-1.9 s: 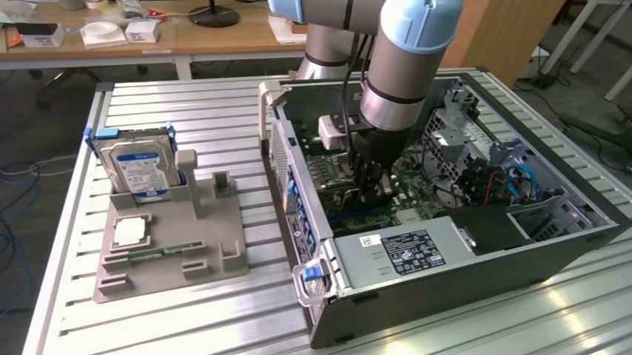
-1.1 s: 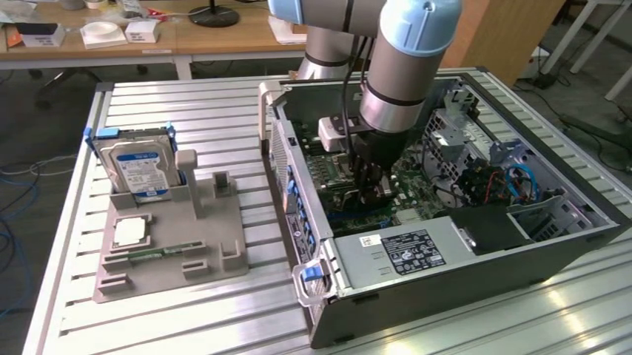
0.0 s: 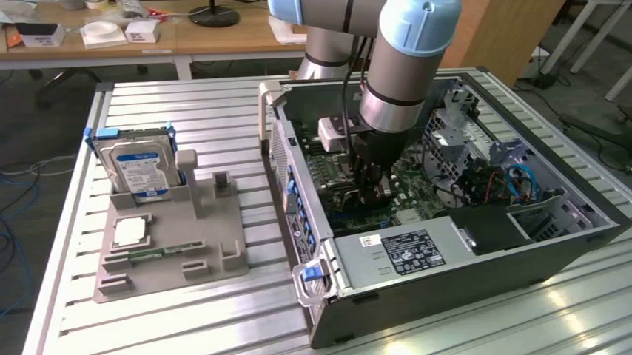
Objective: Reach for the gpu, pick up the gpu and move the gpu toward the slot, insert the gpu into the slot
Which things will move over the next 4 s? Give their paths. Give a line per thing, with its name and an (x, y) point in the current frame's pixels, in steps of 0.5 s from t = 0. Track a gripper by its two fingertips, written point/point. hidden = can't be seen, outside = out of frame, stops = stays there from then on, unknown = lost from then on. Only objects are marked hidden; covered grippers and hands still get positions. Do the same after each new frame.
gripper: (357, 199)/(360, 207) (356, 201)/(360, 209) (356, 201)/(360, 209) (356, 201)/(360, 209) (356, 201)/(360, 208) (356, 198)/(361, 209) (357, 193)/(363, 207) (359, 187)/(365, 201) (360, 182)/(367, 196)

